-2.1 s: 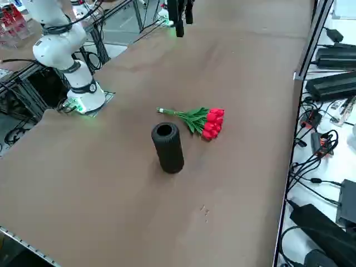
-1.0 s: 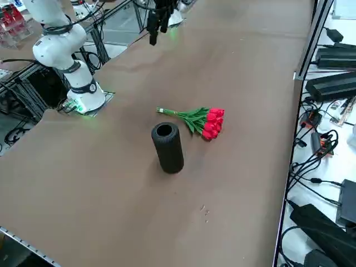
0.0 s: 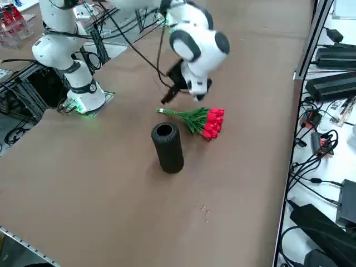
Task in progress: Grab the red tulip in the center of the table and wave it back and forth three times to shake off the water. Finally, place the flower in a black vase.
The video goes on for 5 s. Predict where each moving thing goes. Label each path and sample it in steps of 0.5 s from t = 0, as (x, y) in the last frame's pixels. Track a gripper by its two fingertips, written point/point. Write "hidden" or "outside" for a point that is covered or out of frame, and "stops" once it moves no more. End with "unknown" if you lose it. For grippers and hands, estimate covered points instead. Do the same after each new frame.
red tulip bouquet: (198, 120) (198, 120) (198, 120) (198, 120) (198, 120) (202, 112) (211, 97) (218, 78) (218, 51) (218, 24) (224, 16)
gripper: (163, 102)/(173, 90) (174, 116)/(183, 103) (178, 120)/(186, 108) (178, 120)/(185, 111) (180, 117)/(181, 116) (181, 116)/(182, 115) (188, 109)/(189, 108) (198, 83)/(200, 81) (197, 62)/(199, 61) (199, 58)/(202, 57) (194, 61)/(198, 60)

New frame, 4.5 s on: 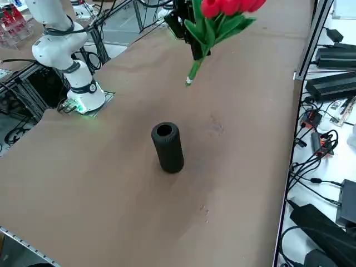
red tulip bouquet: (218, 24) (224, 16) (229, 8) (235, 0) (230, 0) (225, 0) (220, 0) (216, 0) (207, 0) (192, 1) (215, 0)
gripper: (199, 58)/(202, 57) (194, 61)/(198, 60) (224, 25)/(226, 24) (224, 11)/(226, 10) (204, 32)/(206, 31) (184, 39)/(186, 38) (213, 9)/(215, 8) (210, 3)/(212, 2) (185, 27)/(188, 26) (177, 35)/(180, 33) (208, 5)/(210, 3)

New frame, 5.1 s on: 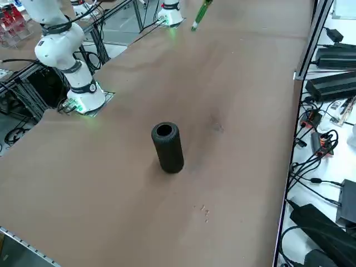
red tulip bouquet: (220, 0) (214, 0) (203, 6) (189, 19) (175, 31) (171, 52) (171, 75) (170, 93) (169, 99) (170, 110) (170, 121)
gripper: outside outside (178, 28)/(180, 27) (169, 26)/(171, 24) (157, 54)/(160, 52) (163, 95)/(166, 93) (168, 115)/(170, 113) (166, 119)/(168, 117) (165, 121)/(167, 119) (164, 126)/(166, 124) (160, 132)/(170, 125)

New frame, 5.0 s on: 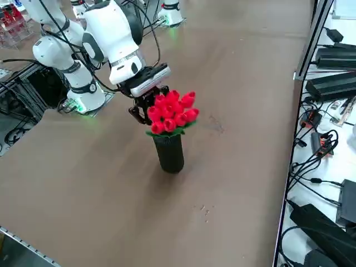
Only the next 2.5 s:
red tulip bouquet: (170, 121) (167, 117) (165, 116) stops
gripper: (160, 132)/(170, 125) (152, 125)/(172, 109) (131, 91)/(152, 76) (145, 58)/(161, 44) (175, 29)/(183, 18) (177, 22)/(185, 11)

